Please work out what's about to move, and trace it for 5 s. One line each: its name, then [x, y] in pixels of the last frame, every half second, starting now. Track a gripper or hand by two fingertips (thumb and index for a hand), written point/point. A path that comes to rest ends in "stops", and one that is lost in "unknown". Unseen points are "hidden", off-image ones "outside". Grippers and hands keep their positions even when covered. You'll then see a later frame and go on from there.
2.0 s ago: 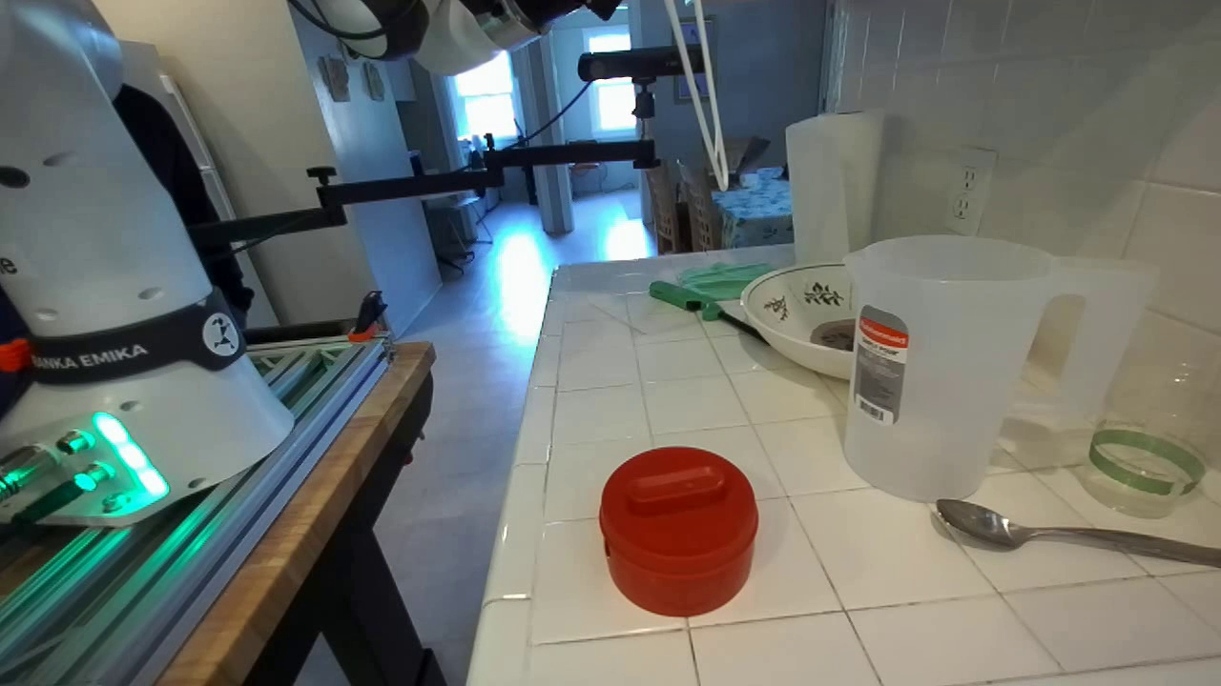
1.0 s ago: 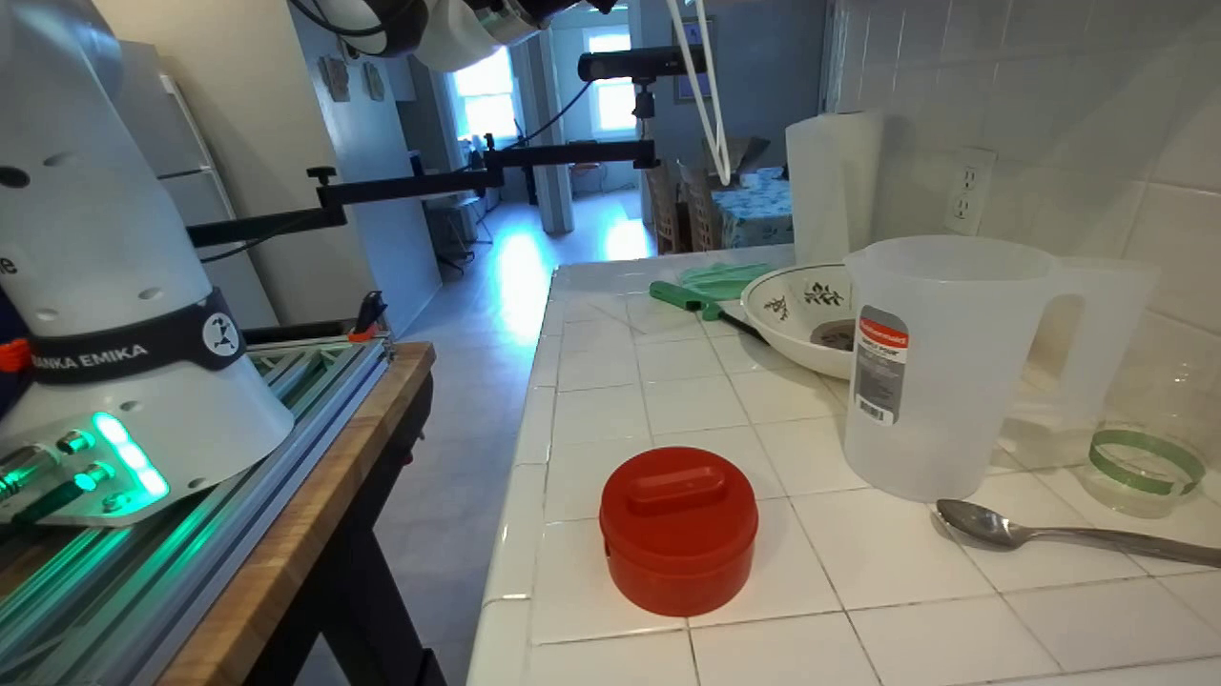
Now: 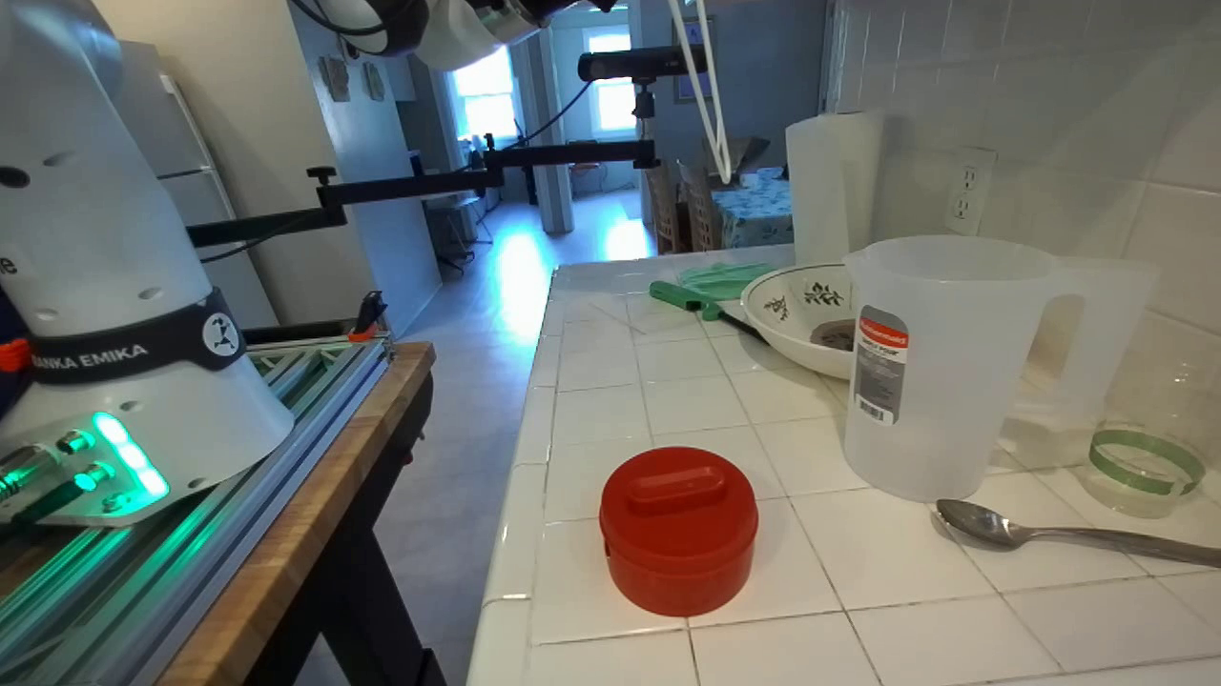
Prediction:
white plastic clothes hanger: [704, 67] [706, 65] [708, 64] [710, 63] [710, 63] [709, 62] [708, 61] [711, 63] [721, 65] [735, 65] [752, 62]

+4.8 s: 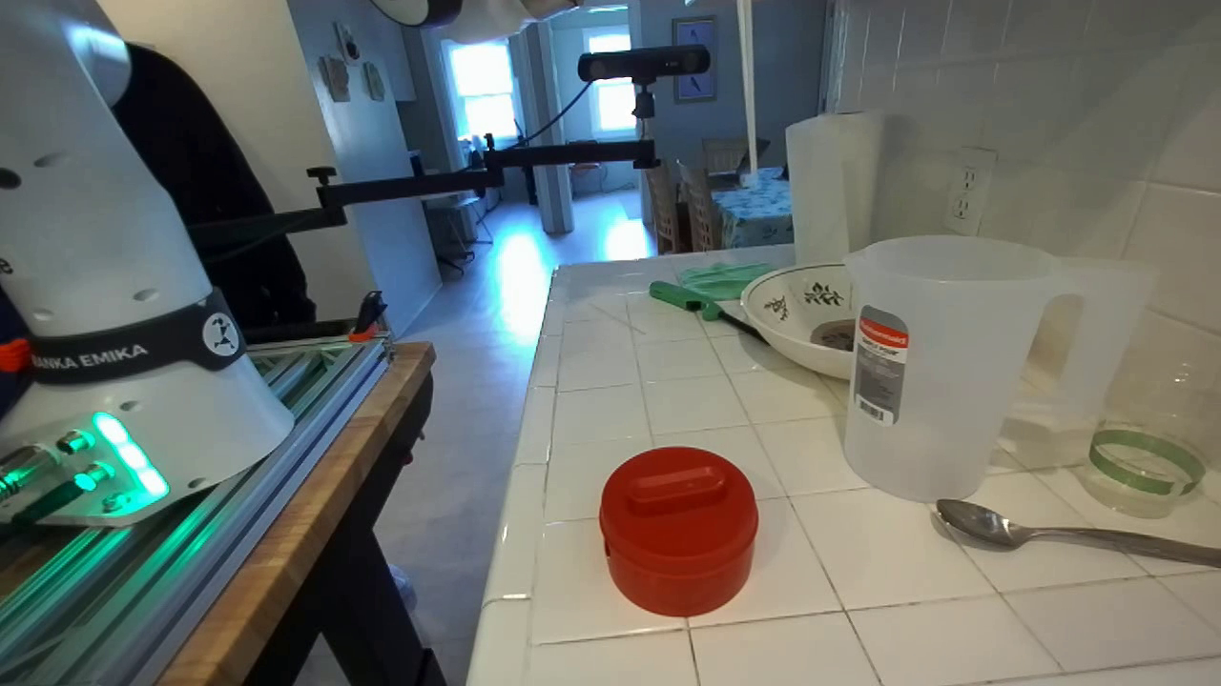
white plastic clothes hanger: [746, 65] [762, 58] [752, 67] [739, 78] [730, 87] [738, 83] [746, 79] [751, 76] stops
gripper: outside outside outside outside outside outside [745, 14]/[730, 95] [743, 24]/[726, 106] [740, 60]/[717, 139] [728, 143]/[699, 213] [733, 173]/[707, 244]

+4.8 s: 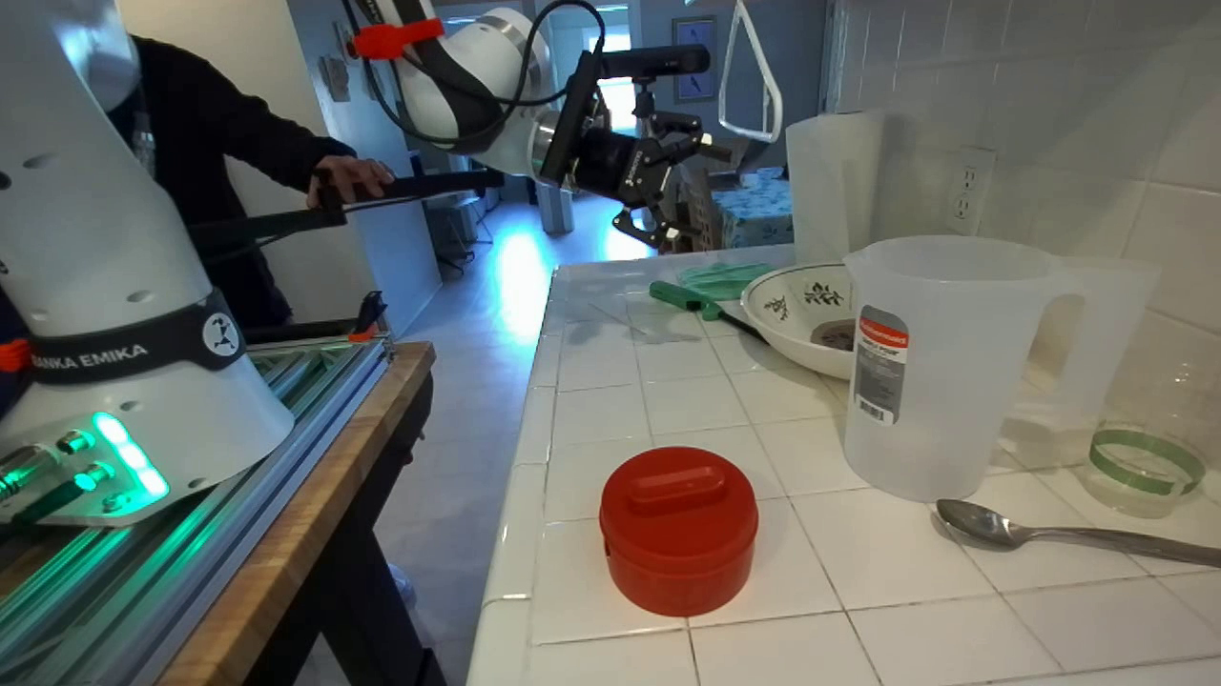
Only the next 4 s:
human hand on the right: [311, 204]/[351, 200] [311, 204]/[350, 200] [311, 204]/[349, 200] [311, 204]/[349, 200] [317, 200]/[355, 202] [339, 194]/[373, 202] [374, 189]/[399, 198] stops
human hand on the left: outside outside outside outside outside outside [244, 168]/[275, 168] [288, 200]/[324, 210] [282, 192]/[313, 204]
gripper: [729, 159]/[704, 231] [736, 189]/[709, 260] [735, 203]/[706, 274] [735, 203]/[707, 274] [733, 210]/[704, 280] [732, 213]/[704, 282] [727, 225]/[702, 290] stops

